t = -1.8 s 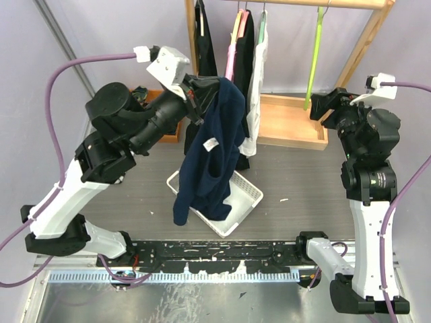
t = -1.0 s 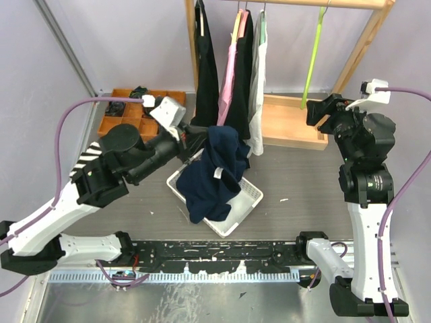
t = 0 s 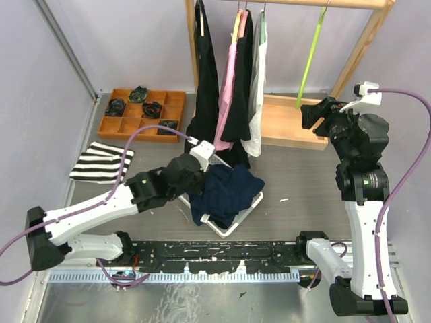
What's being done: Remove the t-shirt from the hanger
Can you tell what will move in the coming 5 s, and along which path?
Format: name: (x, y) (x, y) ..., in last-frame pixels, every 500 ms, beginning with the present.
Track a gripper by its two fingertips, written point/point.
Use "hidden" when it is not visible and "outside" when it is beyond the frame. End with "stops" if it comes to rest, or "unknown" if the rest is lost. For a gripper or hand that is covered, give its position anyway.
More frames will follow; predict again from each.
white t-shirt: (256, 89) (256, 89) (256, 89) (256, 89) (256, 89) (256, 89) (256, 89) (257, 89) (260, 89) (263, 90) (268, 93)
mint green hanger: (261, 40) (261, 40) (261, 40) (261, 40) (261, 40) (261, 40) (261, 40) (262, 40) (266, 41) (270, 42) (277, 44)
robot's left gripper: (206, 176)/(206, 176) (215, 186)/(215, 186) (206, 178)/(217, 185) (194, 162)/(211, 171) (180, 155)/(203, 168) (181, 154)/(204, 167) (181, 153)/(204, 167) (181, 153)/(204, 167) (183, 152)/(206, 166) (187, 143)/(211, 157) (190, 136)/(214, 151)
robot's right gripper: (304, 105)/(323, 108) (302, 108)/(319, 110) (302, 90)/(320, 91) (261, 74)/(278, 73) (245, 58)/(266, 58) (251, 53)/(272, 54) (246, 54)/(266, 55) (257, 53)/(268, 54) (266, 51)/(271, 51) (268, 44)/(273, 44) (278, 46)/(284, 46)

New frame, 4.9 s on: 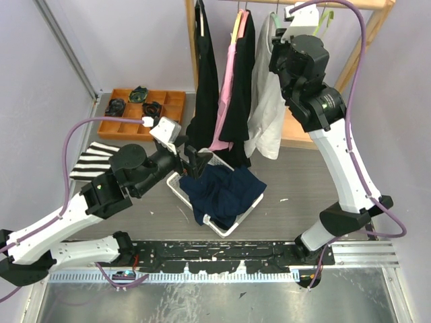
white t-shirt: (267, 92) (271, 96) (276, 100) (285, 102) (295, 100) (299, 106) (297, 117) (295, 128) (294, 132) stops
mint green hanger: (276, 44) (280, 50) (286, 55) (297, 53) (311, 50) (315, 55) (309, 67) (304, 78) (301, 84) (300, 88) (299, 90)
lime green hanger: (312, 46) (313, 46) (313, 46) (313, 46) (319, 49) (321, 51) stops
robot's left gripper: (190, 137)/(214, 153) (191, 134)/(215, 150) (192, 131)/(216, 147) (197, 127)/(222, 143) (206, 109)/(232, 127) (232, 87)/(259, 107) (260, 69)/(288, 89) (268, 64)/(296, 79) (274, 59)/(277, 60) (288, 72)/(288, 72) (281, 75)/(296, 94)
robot's right gripper: (277, 44)/(283, 44) (283, 53)/(289, 53) (290, 64)/(296, 64) (302, 68)/(308, 68) (320, 71)/(326, 70) (339, 79)/(346, 78) (314, 97)/(320, 96) (318, 102)/(324, 101) (313, 105)/(318, 104) stops

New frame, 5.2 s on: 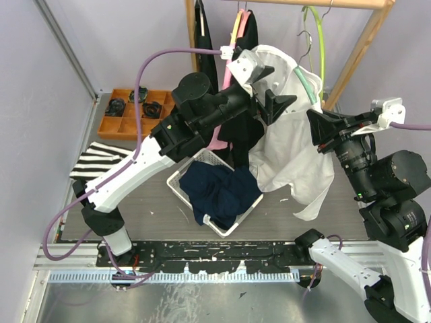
white t-shirt: (292, 135) (290, 145) (290, 146) (289, 145) (283, 140) (280, 131) (277, 129) stops
mint green hanger: (299, 90) (294, 98) (293, 100) (291, 99) (285, 94) (277, 79) (273, 74) (272, 72) (274, 74) (270, 71) (270, 71)
robot's left gripper: (276, 70)/(298, 96) (288, 57)/(309, 81) (298, 69)/(305, 77) (302, 70)/(302, 70) (293, 65)/(293, 65) (279, 45)/(279, 45) (274, 40)/(274, 40) (272, 39)/(272, 39) (272, 43)/(272, 43) (270, 40)/(270, 40) (270, 40)/(270, 40)
robot's right gripper: (308, 107)/(313, 106) (305, 114)/(310, 113) (304, 116)/(309, 114) (304, 116)/(310, 115) (307, 122)/(325, 120) (295, 139)/(311, 136) (296, 152)/(310, 149) (306, 160)/(306, 160) (307, 169)/(308, 169) (303, 162)/(314, 161) (296, 156)/(302, 154)

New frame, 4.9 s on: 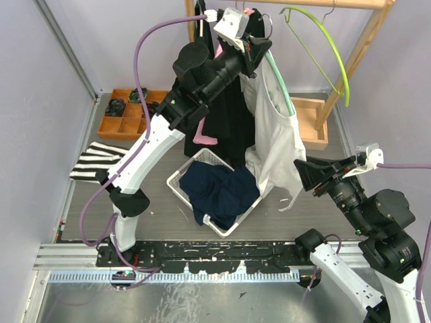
white t-shirt: (274, 131) (276, 130) (281, 133) (283, 135) (281, 134) (280, 133) (280, 133) (277, 129) (272, 124) (271, 123) (265, 126)
robot's left gripper: (270, 40)/(270, 40) (270, 41)/(270, 41) (270, 44)/(270, 44) (265, 38)/(265, 38) (263, 36)/(263, 36) (263, 35)/(263, 35) (263, 34)/(263, 34) (265, 34)/(265, 34) (262, 34)/(262, 34) (261, 34)/(261, 34) (259, 29)/(259, 29)
robot's right gripper: (295, 157)/(303, 154) (311, 149)/(311, 149) (320, 155)/(320, 155) (324, 161)/(324, 161) (319, 164)/(319, 164) (314, 166)/(314, 166) (313, 167)/(313, 167) (312, 160)/(312, 160) (294, 159)/(294, 159) (294, 162)/(294, 162) (292, 166)/(292, 166)

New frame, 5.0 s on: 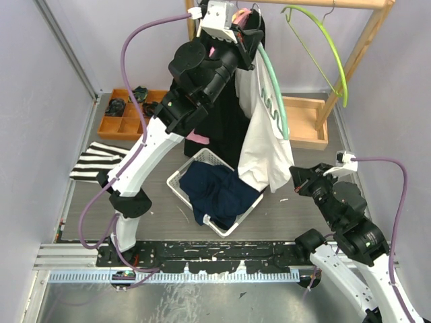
white t-shirt: (265, 126) (264, 131) (262, 136) (262, 140) (262, 138) (262, 137) (263, 135) (263, 135) (264, 137) (268, 135) (271, 133)
mint green hanger: (268, 78) (275, 96) (283, 115) (283, 126) (281, 122) (285, 122) (286, 121) (291, 122) (296, 124) (300, 122) (304, 125)
robot's left gripper: (259, 29)/(259, 29) (263, 31)/(263, 31) (287, 67)/(287, 67) (288, 84)/(288, 84) (285, 77)/(285, 77) (291, 79)/(291, 79) (292, 78)/(292, 78) (295, 80)/(295, 80) (292, 77)/(300, 82) (263, 87)/(279, 98) (266, 96)/(282, 109)
robot's right gripper: (292, 166)/(292, 166) (293, 165)/(295, 165) (313, 155)/(322, 156) (332, 140)/(344, 140) (296, 127)/(309, 126) (292, 127)/(306, 126) (287, 127)/(300, 126) (295, 125)/(299, 125) (298, 125)/(302, 125) (302, 127)/(306, 127) (308, 132)/(311, 131)

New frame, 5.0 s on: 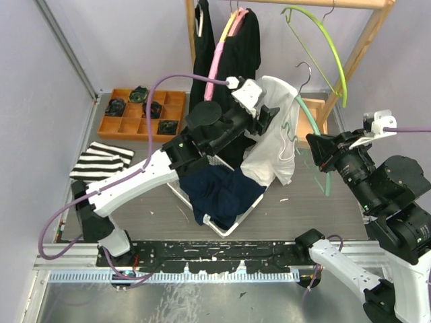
white t-shirt: (271, 133) (271, 133) (271, 133) (270, 131) (268, 129) (261, 131) (252, 127) (240, 120) (227, 119) (204, 119) (188, 120)
mint green hanger: (304, 125) (304, 125) (304, 125) (308, 126) (314, 128) (326, 130) (323, 123) (316, 111) (313, 112) (310, 114) (308, 115)
robot's left gripper: (266, 96)/(281, 109) (276, 106)/(290, 120) (285, 104)/(285, 104) (273, 92)/(273, 92) (268, 71)/(268, 71) (269, 72)/(269, 72) (266, 80)/(266, 80) (242, 57)/(242, 57) (221, 50)/(221, 50) (187, 43)/(187, 43) (150, 44)/(150, 44)
robot's right gripper: (308, 132)/(311, 131) (308, 132)/(312, 131) (307, 132)/(311, 131) (312, 135)/(316, 135) (325, 144)/(328, 143) (347, 152)/(350, 151) (347, 145)/(351, 145) (328, 124)/(332, 123) (324, 124)/(327, 124) (320, 125)/(324, 125) (317, 125)/(321, 125)

